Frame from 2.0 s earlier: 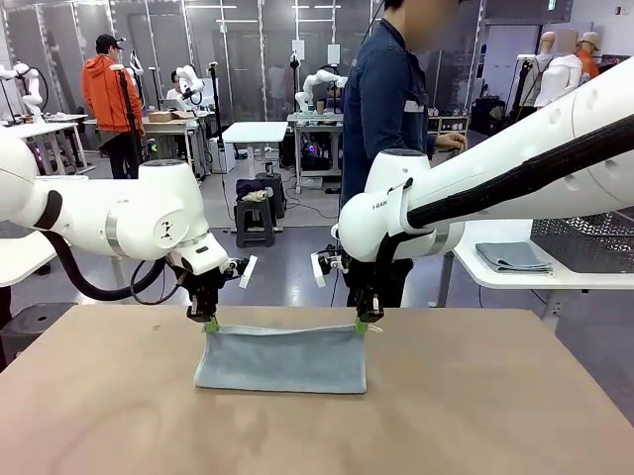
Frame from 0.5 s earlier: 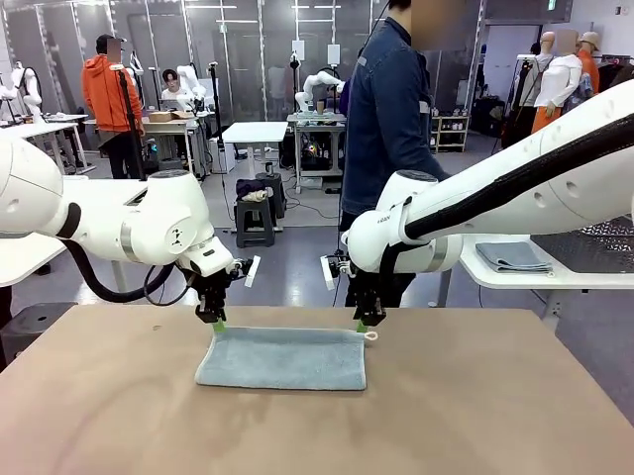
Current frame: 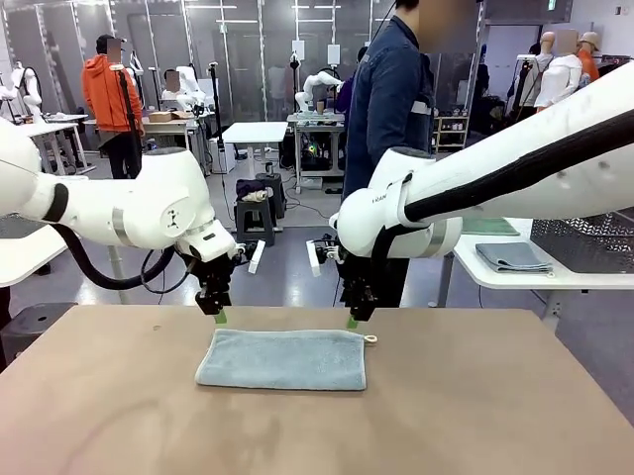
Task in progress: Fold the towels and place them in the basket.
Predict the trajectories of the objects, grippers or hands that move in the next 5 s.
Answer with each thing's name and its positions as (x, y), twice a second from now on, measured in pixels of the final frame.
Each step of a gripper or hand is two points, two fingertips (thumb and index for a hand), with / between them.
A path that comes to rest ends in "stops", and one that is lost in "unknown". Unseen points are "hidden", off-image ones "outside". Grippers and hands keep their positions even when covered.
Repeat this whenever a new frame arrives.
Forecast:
robot's left gripper: (219, 323)/(228, 299) (197, 305)/(208, 277) (183, 306)/(198, 276) (178, 304)/(193, 273) (173, 304)/(188, 272) (157, 289)/(167, 260) (137, 302)/(153, 274) stops
robot's right gripper: (345, 299)/(351, 326) (338, 293)/(329, 324) (338, 269)/(303, 281) (355, 322)/(312, 310) (351, 308)/(314, 286) (350, 311)/(312, 290) (350, 311)/(312, 289) (350, 311)/(312, 289) (379, 323)/(341, 304) (386, 347)/(346, 331) (384, 357)/(343, 347)

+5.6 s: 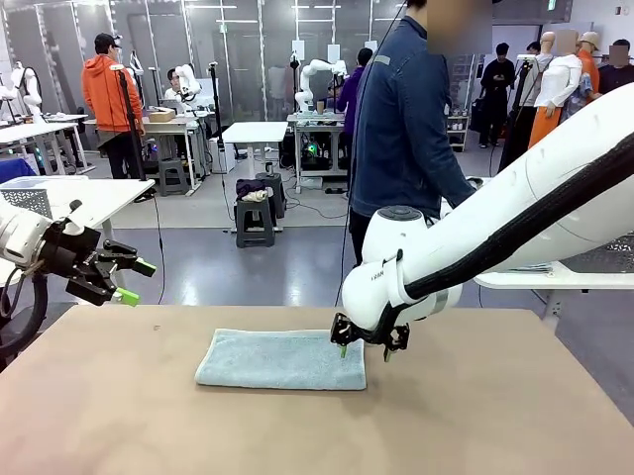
light blue towel: (282, 360) (282, 360) (282, 360) (283, 360) (283, 360) (291, 359) (323, 360) (324, 360) (308, 359) (295, 355) (289, 355)
robot's right gripper: (384, 361)/(344, 355) (375, 358)/(342, 354) (371, 360)/(341, 356) (365, 361)/(345, 358) (355, 359)/(351, 358) (354, 358)/(351, 357) (395, 359)/(393, 359) (386, 336)/(383, 337) (324, 336)/(322, 336) (276, 334)/(274, 334) (270, 332)/(263, 332)

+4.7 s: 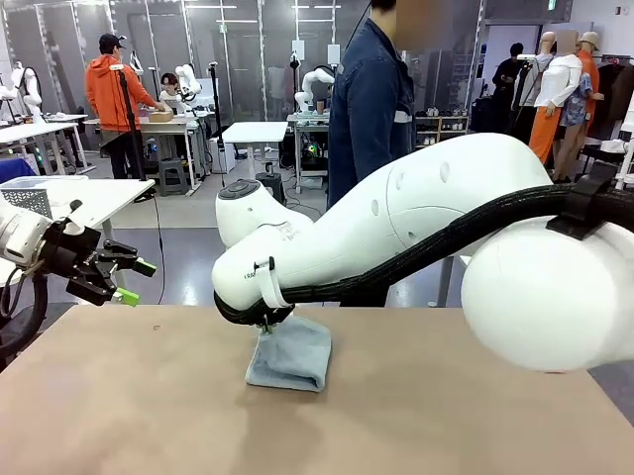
green towel: hidden hidden hidden hidden hidden (450, 141) (443, 147) hidden (410, 198) (395, 210) (380, 222)
hand on the left: outside outside outside outside outside outside outside outside (397, 176)/(401, 187) (375, 190)/(376, 199) (353, 204)/(352, 211)
hand on the right: outside outside outside outside outside outside outside outside (407, 151)/(411, 158) (403, 166)/(407, 172) (399, 180)/(403, 186)
robot's right gripper: (269, 332)/(267, 333) (272, 332)/(257, 331) (279, 326)/(258, 324) (331, 318)/(296, 304) (348, 318)/(314, 303) (346, 319)/(312, 304) (346, 319)/(312, 304) (349, 331)/(315, 315) (350, 350)/(319, 333) (347, 359)/(316, 343) (335, 360)/(312, 347)

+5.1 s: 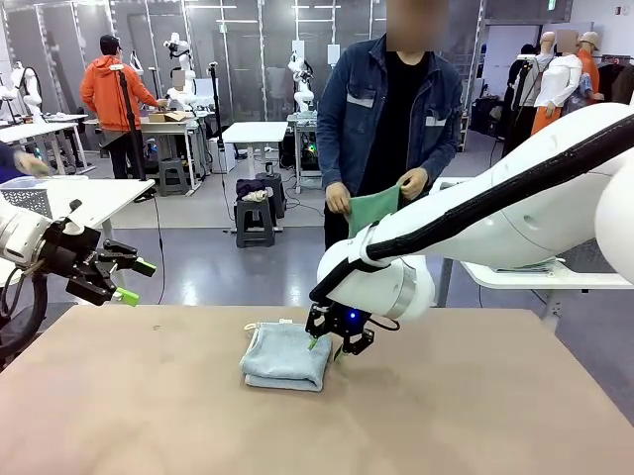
light blue towel: (287, 356) (287, 356) (287, 356) (288, 356) (289, 356) (293, 357) (371, 361) (422, 355) (473, 350) (504, 347) (506, 350)
green towel: (376, 225) (348, 244) (320, 264) (317, 270) (314, 276) (316, 284) (327, 286) (315, 290) (303, 294) (298, 296) (306, 296)
hand on the left: (349, 207)/(347, 214) (318, 220)/(315, 226) (286, 233)/(282, 237) (280, 237)/(276, 242) (276, 242)/(273, 248) (282, 247)/(278, 253) (297, 248)/(293, 253) (282, 254)/(278, 259) (266, 261)/(262, 265) (260, 264)/(256, 268) (268, 263)/(263, 266)
hand on the right: (398, 183)/(402, 189) (378, 207)/(382, 212) (359, 231)/(362, 236) (354, 236)/(357, 240) (350, 240)/(354, 244) outside (373, 263)/(376, 268) (360, 264)/(363, 268) (347, 264)/(351, 268) (342, 265)/(346, 269) (350, 266)/(354, 269)
robot's right gripper: (333, 359)/(312, 348) (328, 361)/(314, 353) (319, 357)/(319, 357) (321, 357)/(319, 357) (321, 357)/(319, 356) (327, 356)/(325, 356) (404, 341)/(402, 341) (482, 318)/(480, 317) (523, 318)/(517, 316) (539, 327)/(517, 320) (558, 317)/(521, 311)

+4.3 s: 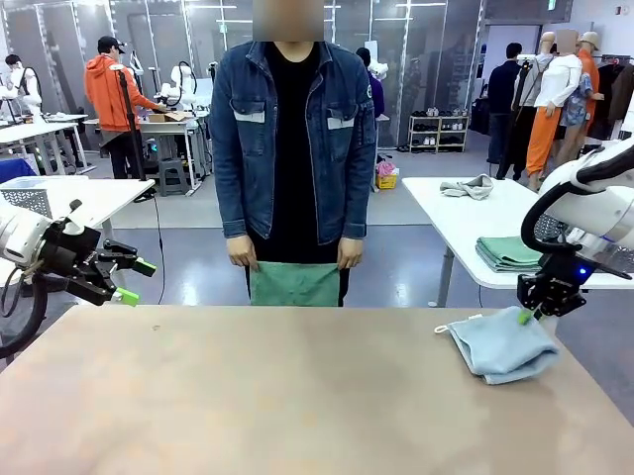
green towel: (295, 296) (303, 296) (310, 296) (315, 295) (319, 294) (324, 293) (313, 286) (293, 283) (285, 374) (282, 406) (282, 398)
hand on the left: (257, 264)/(253, 268) (265, 263)/(260, 267) (273, 263)/(267, 266) (279, 262)/(273, 264) (285, 260)/(279, 261) (290, 259)/(284, 259) (275, 251)/(270, 253) (245, 234)/(242, 243) (226, 306)/(224, 318) (221, 326)/(218, 338) (225, 312)/(221, 323)
hand on the right: (339, 264)/(343, 268) (347, 265)/(351, 269) (355, 267)/(359, 270) (359, 268)/(364, 271) (365, 269)/(370, 273) (369, 270)/(374, 273) (358, 262)/(363, 265) (347, 246)/(351, 254) (356, 313)/(358, 323) (365, 333)/(368, 343) (373, 320)/(379, 332)
robot's right gripper: (534, 325)/(519, 320) (553, 324)/(520, 316) (542, 308)/(503, 302) (522, 266)/(475, 261) (535, 262)/(486, 256) stops

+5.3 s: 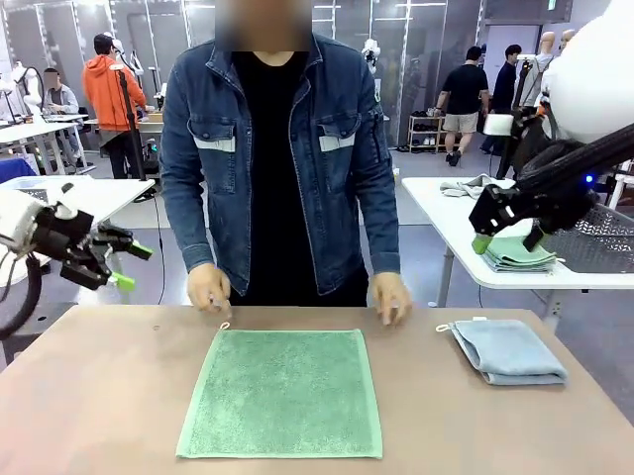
light gray towel: (467, 188) (467, 188) hidden hidden hidden hidden hidden (464, 189) (457, 197) (453, 190) (456, 190)
hand on the left: (227, 304)/(222, 314) (318, 280)/(313, 288) (351, 288)/(346, 294) (380, 293)/(373, 298) (424, 282)/(413, 286) outside outside outside (467, 198)/(461, 206) (471, 195)/(469, 203) (473, 201)/(471, 211)
hand on the right: (378, 312)/(386, 325) (377, 273)/(381, 283) outside outside outside outside outside (456, 185)/(464, 185) outside (459, 161)/(466, 159) (461, 162)/(469, 160)
robot's left gripper: (133, 284)/(150, 255) (118, 221)/(139, 182) (124, 259)/(155, 213) (120, 324)/(154, 273) (122, 343)/(145, 294) (123, 342)/(147, 292) (128, 421)/(155, 367) (174, 446)/(195, 391) outside/(206, 433) outside/(204, 436) outside/(201, 431)
robot's right gripper: (522, 245)/(475, 246) (439, 207)/(410, 231) (377, 256)/(372, 301) (364, 305)/(367, 351) (358, 308)/(360, 351) (358, 306)/(360, 349) (368, 353)/(372, 399) (366, 402)/(370, 450) (367, 420)/(367, 466) (367, 422)/(369, 467) (372, 432)/outside

